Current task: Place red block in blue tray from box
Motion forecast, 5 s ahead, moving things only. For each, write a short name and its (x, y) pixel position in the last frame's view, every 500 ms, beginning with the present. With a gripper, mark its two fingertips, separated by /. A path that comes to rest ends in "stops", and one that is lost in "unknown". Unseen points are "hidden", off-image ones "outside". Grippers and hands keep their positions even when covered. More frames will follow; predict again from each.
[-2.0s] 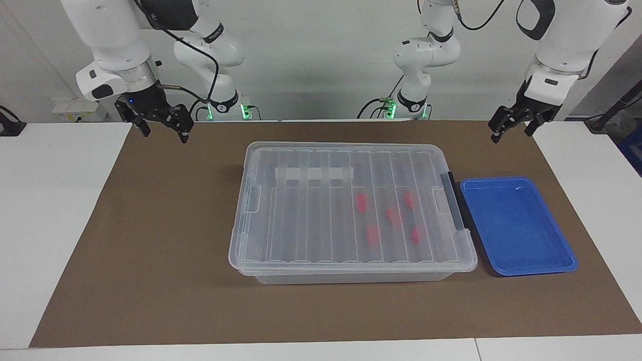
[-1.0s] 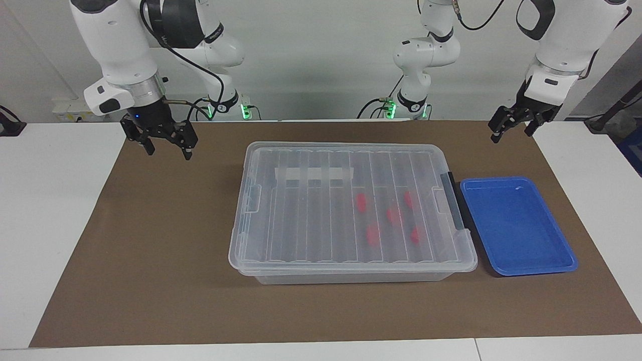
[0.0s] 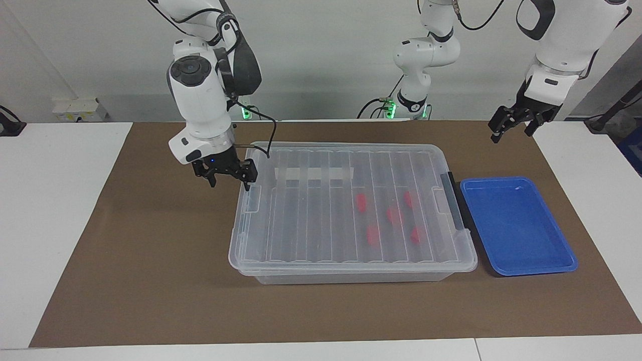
clear plastic lid: (349, 205) (349, 205) (344, 205) (313, 205) (283, 204) (266, 204) stops
robot's left gripper: (497, 140)/(528, 133) (497, 140)/(528, 133) (497, 140)/(529, 133) (497, 140)/(529, 133) (498, 142)/(529, 135) (470, 159)/(497, 149) (412, 181)/(440, 174) (411, 188)/(437, 180) (396, 197)/(420, 189) (382, 210)/(406, 204) (382, 217)/(407, 211)
robot's right gripper: (215, 185)/(246, 188) (223, 178)/(253, 181) (216, 174)/(247, 175) (181, 181)/(214, 179) (149, 180)/(182, 174) (136, 180)/(169, 173) (131, 180)/(164, 172) (138, 162)/(172, 159) (159, 150)/(193, 154) (141, 137)/(178, 142) (138, 132)/(175, 137)

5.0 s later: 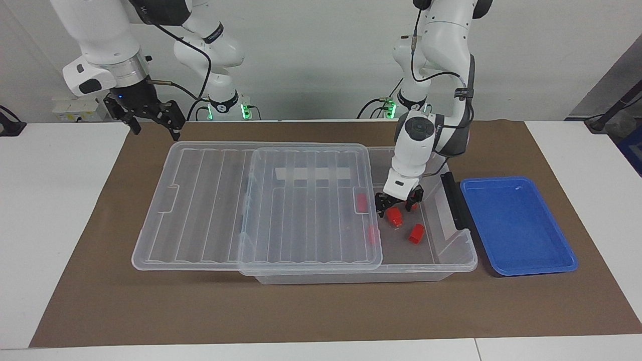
clear plastic lid: (262, 204) (262, 204) (262, 204) (262, 204) (262, 204) (262, 204) (262, 204) (262, 204) (276, 204) (309, 204) (331, 204)
red block: (393, 216) (394, 217) (395, 218) (400, 214) (428, 199) (486, 178) (538, 170) (539, 192) (524, 208) (506, 215) (503, 215)
robot's left gripper: (382, 217)/(407, 211) (383, 219)/(406, 213) (386, 220)/(401, 216) (392, 216)/(401, 214) (413, 200)/(423, 196) (471, 178)/(482, 176) (530, 166)/(541, 164) (534, 192)/(545, 191) (516, 208)/(526, 207) (499, 214)/(509, 213) (497, 214)/(506, 214)
robot's right gripper: (139, 132)/(175, 137) (134, 128)/(170, 135) (138, 128)/(174, 133) (139, 129)/(176, 133) (143, 137)/(170, 140) (146, 163)/(146, 163) (136, 182)/(136, 182) (145, 193)/(145, 193) (168, 193)/(168, 193) (201, 188)/(201, 188) (221, 184)/(222, 184)

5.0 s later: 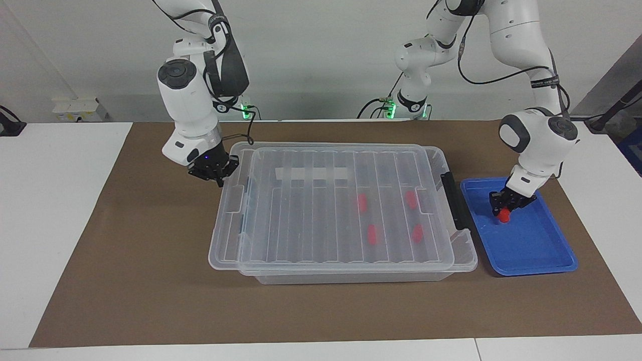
clear plastic lid: (331, 204) (341, 204) (346, 205) stops
robot's left gripper: (497, 214)/(506, 214) (494, 215)/(503, 215) (491, 215)/(506, 214) (491, 215)/(507, 214) (502, 207)/(520, 206) (493, 174)/(515, 174) (502, 144)/(535, 143) (499, 144)/(532, 144) (500, 144)/(533, 144) (495, 145)/(528, 145) (495, 145)/(528, 145)
robot's right gripper: (221, 185)/(221, 184) (232, 182)/(232, 182) (236, 181)/(236, 181) (239, 180)/(239, 180) (229, 176)/(229, 176) (195, 168)/(201, 168) (148, 143)/(182, 147) (137, 138)/(174, 144) (139, 132)/(175, 138) stops

